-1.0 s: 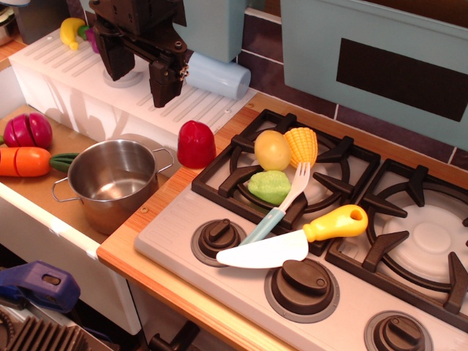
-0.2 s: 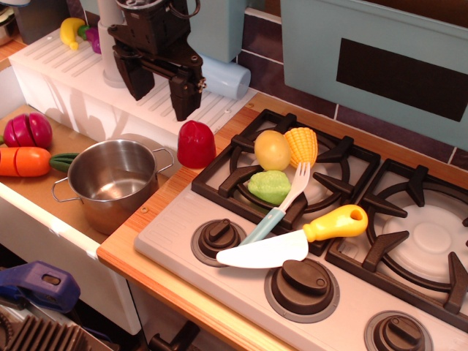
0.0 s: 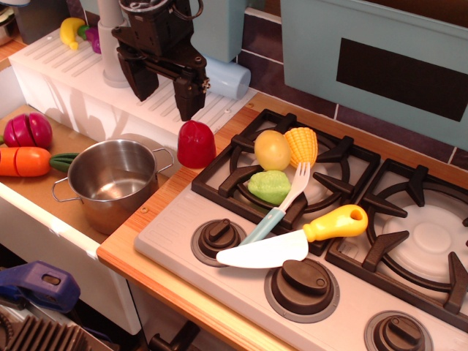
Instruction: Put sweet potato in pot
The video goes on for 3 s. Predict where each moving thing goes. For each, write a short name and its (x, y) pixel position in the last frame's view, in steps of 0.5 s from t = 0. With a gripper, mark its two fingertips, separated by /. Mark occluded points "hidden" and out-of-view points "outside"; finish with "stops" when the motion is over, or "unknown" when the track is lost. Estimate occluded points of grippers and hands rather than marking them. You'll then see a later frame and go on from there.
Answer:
red toy sweet potato: (196, 145) (196, 145) (196, 145) (197, 144) (200, 142) (164, 140) (116, 128)
black robot gripper: (146, 97)/(186, 118) (164, 109)/(203, 129) (181, 118)/(219, 137) (182, 133)/(215, 149) (184, 140)/(214, 154) (150, 136)/(180, 153) (101, 123)/(133, 143)

